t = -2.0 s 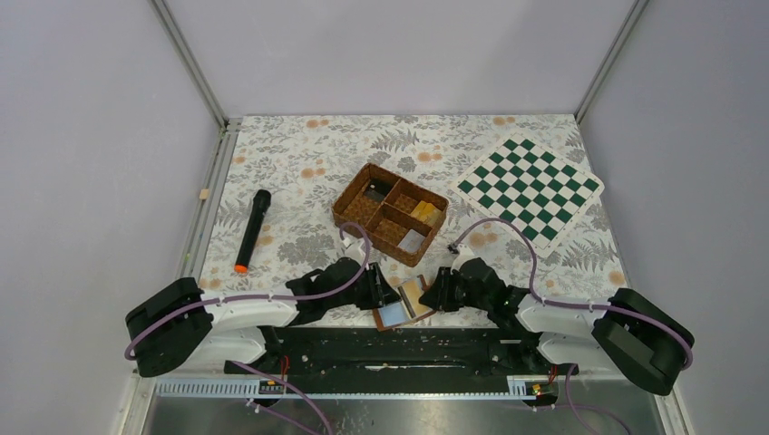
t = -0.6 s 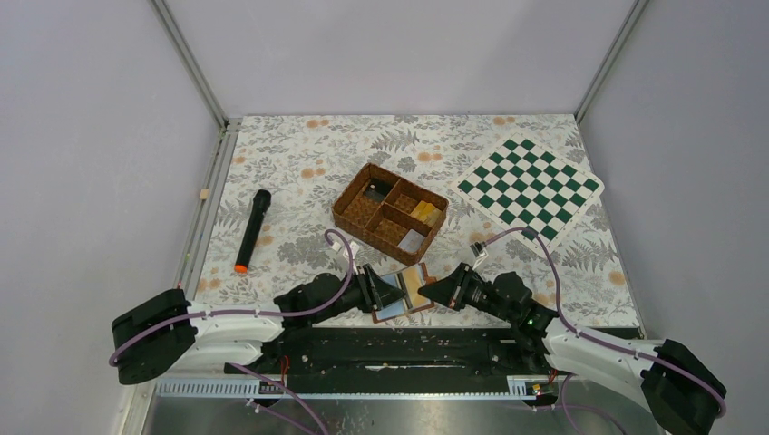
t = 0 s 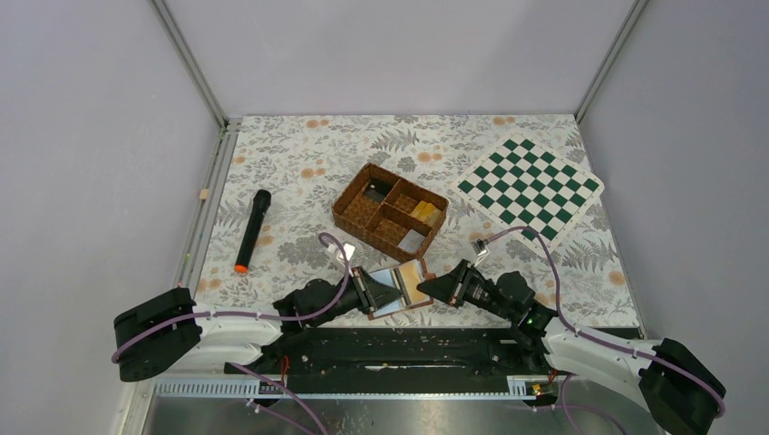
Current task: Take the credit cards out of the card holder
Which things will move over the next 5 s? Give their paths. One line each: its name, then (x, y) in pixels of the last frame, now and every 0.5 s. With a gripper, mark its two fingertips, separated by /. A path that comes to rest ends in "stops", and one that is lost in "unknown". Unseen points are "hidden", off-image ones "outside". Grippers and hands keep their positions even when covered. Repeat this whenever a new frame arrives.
brown card holder with blue sleeves: (399, 288) (399, 288) (402, 288) (406, 289) (410, 291) (414, 294) stops
gold credit card: (410, 284) (409, 284) (406, 286) (401, 288) (388, 292) (380, 296) (386, 297) (400, 299) (410, 299) (415, 275) (418, 267)
robot's left gripper: (403, 292)/(403, 292) (402, 292)/(402, 292) (399, 297)/(399, 297) (395, 298)/(395, 298) (381, 302)/(381, 302) (374, 305)/(374, 305) (380, 302)/(380, 302) (394, 307)/(394, 307) (401, 307)/(401, 307) (385, 290)/(394, 292) (361, 265)/(370, 259)
robot's right gripper: (418, 286)/(418, 286) (418, 284)/(418, 284) (422, 279)/(422, 279) (426, 279)/(426, 279) (429, 281)/(430, 282) (435, 283)/(448, 292) (446, 283)/(463, 286) (421, 301)/(428, 294) (413, 304)/(413, 303) (418, 279)/(418, 279) (415, 267)/(415, 267)

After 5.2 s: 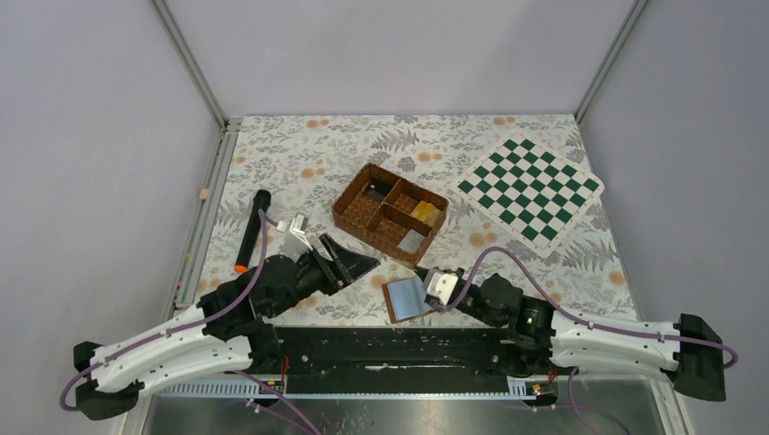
gold credit card: (418, 270) (400, 275) (396, 275) (392, 273) (393, 277) (401, 296) (410, 324) (411, 334) (410, 317) (413, 296) (416, 275)
robot's left gripper: (364, 269)/(377, 261) (382, 276)/(393, 269) (385, 281)/(388, 278) (381, 277)/(381, 277) (382, 281)/(382, 281) (389, 296)/(389, 296) (400, 321)/(400, 321) (399, 328)/(399, 328) (390, 304)/(397, 313) (397, 279)/(404, 283) (406, 272)/(407, 273)
robot's right gripper: (414, 267)/(414, 267) (405, 274)/(405, 274) (403, 278)/(403, 278) (403, 297)/(415, 270) (424, 288)/(445, 258) (416, 306)/(424, 287) (411, 325)/(419, 303) (410, 335)/(411, 327) (411, 315)/(411, 315) (411, 277)/(411, 277) (419, 263)/(419, 263)

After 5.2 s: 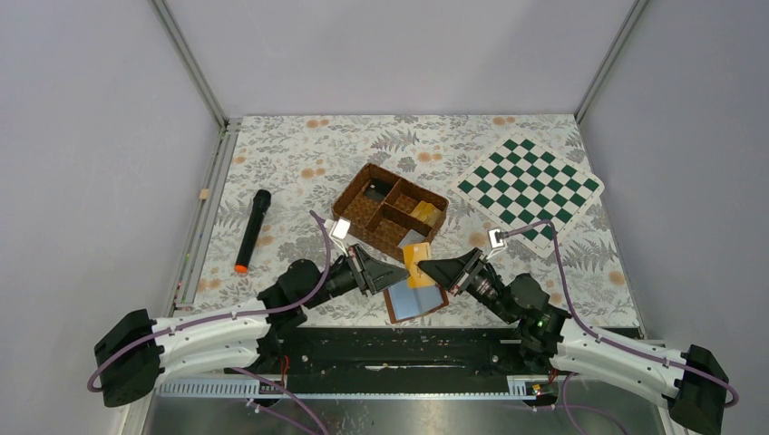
gold credit card: (418, 264) (419, 264) (415, 251) (405, 219) (415, 214) (425, 209) stops
robot's left gripper: (408, 271)/(409, 272) (409, 268)/(409, 268) (404, 261)/(404, 261) (397, 220)/(397, 220) (412, 210)/(412, 210) (421, 202)/(421, 202) (421, 203)/(421, 203) (422, 199)/(422, 199) (421, 202)/(421, 202) stops
robot's right gripper: (420, 262)/(420, 262) (421, 262)/(421, 262) (426, 263)/(429, 264) (435, 270)/(446, 267) (450, 271)/(466, 264) stops

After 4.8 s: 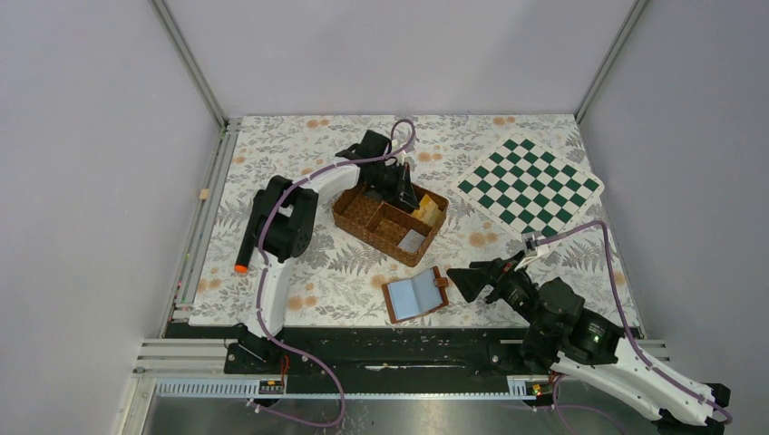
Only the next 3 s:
robot's left gripper: (419, 206)/(419, 206) (419, 206)/(419, 206) (417, 206)/(420, 205) (416, 193)/(423, 193) (387, 201)/(410, 203) (335, 262)/(362, 263) (304, 247)/(333, 248)
robot's right gripper: (449, 269)/(470, 262) (446, 268)/(468, 261) (445, 267)/(467, 260) (441, 271)/(466, 266) (441, 281)/(466, 277) (449, 288)/(475, 285) (489, 261)/(520, 261)

